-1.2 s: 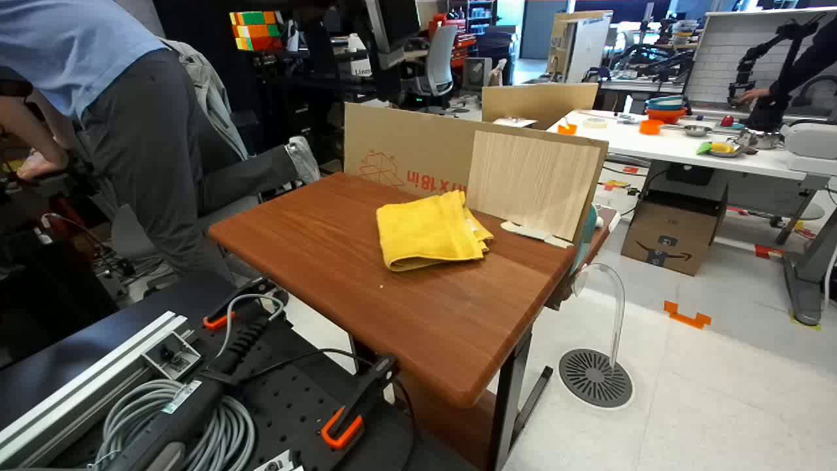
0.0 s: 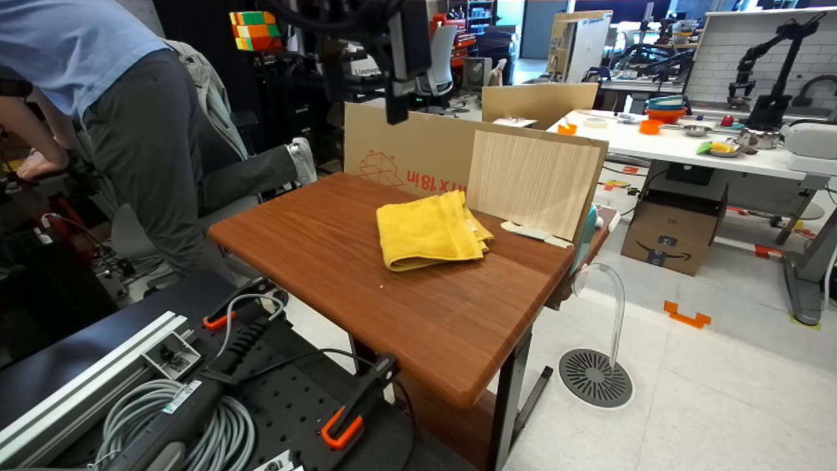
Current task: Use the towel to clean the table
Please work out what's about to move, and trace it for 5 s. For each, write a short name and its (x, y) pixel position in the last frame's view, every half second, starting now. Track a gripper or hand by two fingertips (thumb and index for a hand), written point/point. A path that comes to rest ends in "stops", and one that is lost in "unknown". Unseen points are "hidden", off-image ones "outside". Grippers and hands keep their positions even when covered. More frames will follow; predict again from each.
yellow towel: (430, 232) (430, 232) (430, 232) (430, 232) (426, 230) (382, 225) (306, 227) (319, 215) (356, 205) (400, 218) (450, 256)
human hand on the left: (31, 162)/(18, 175) (31, 162)/(18, 175) (31, 162)/(18, 175) (31, 162)/(18, 175) (31, 162)/(18, 175) (31, 162)/(18, 175) (33, 163)/(19, 176) (30, 158)/(15, 170) (42, 151)/(26, 158) (54, 149)/(30, 153) (60, 154)/(21, 157)
human hand on the right: outside outside outside outside outside outside outside (55, 141)/(46, 147) (133, 135)/(137, 144) (173, 137)/(189, 149) (149, 152)/(171, 164)
gripper: (399, 121)/(343, 103) (461, 156)/(417, 142) (460, 184)/(420, 172) (454, 202)/(415, 189) (438, 254)/(402, 237) (400, 254)/(362, 242) (326, 252)/(282, 247) (331, 241)/(293, 234) (369, 226)/(339, 215) (414, 240)/(384, 226) (450, 289)/(417, 268)

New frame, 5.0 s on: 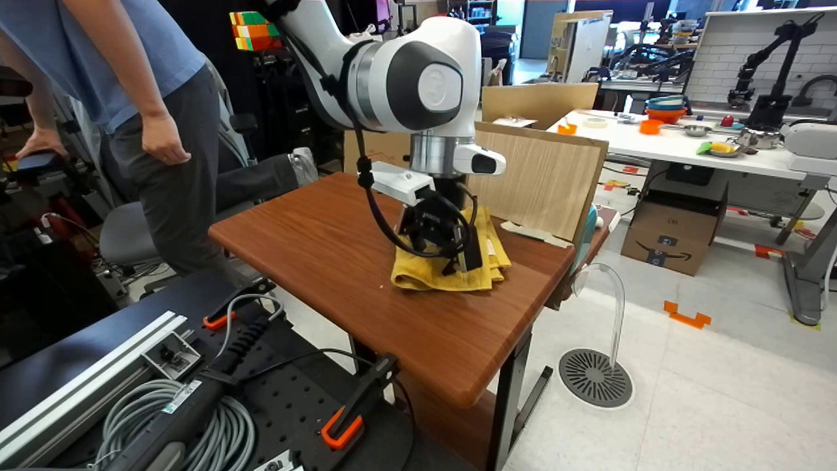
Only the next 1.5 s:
yellow towel: (450, 256) (410, 294) (379, 283) (333, 259)
human hand on the left: (60, 154)/(21, 157) (61, 155)/(18, 156) (70, 151)/(34, 152) (80, 153)/(46, 148)
human hand on the right: (149, 152)/(171, 164) (191, 159)/(203, 168) (225, 123)/(245, 140) outside
gripper: (450, 289)/(417, 268) (409, 332)/(374, 307) (389, 317)/(345, 303) (350, 286)/(306, 282)

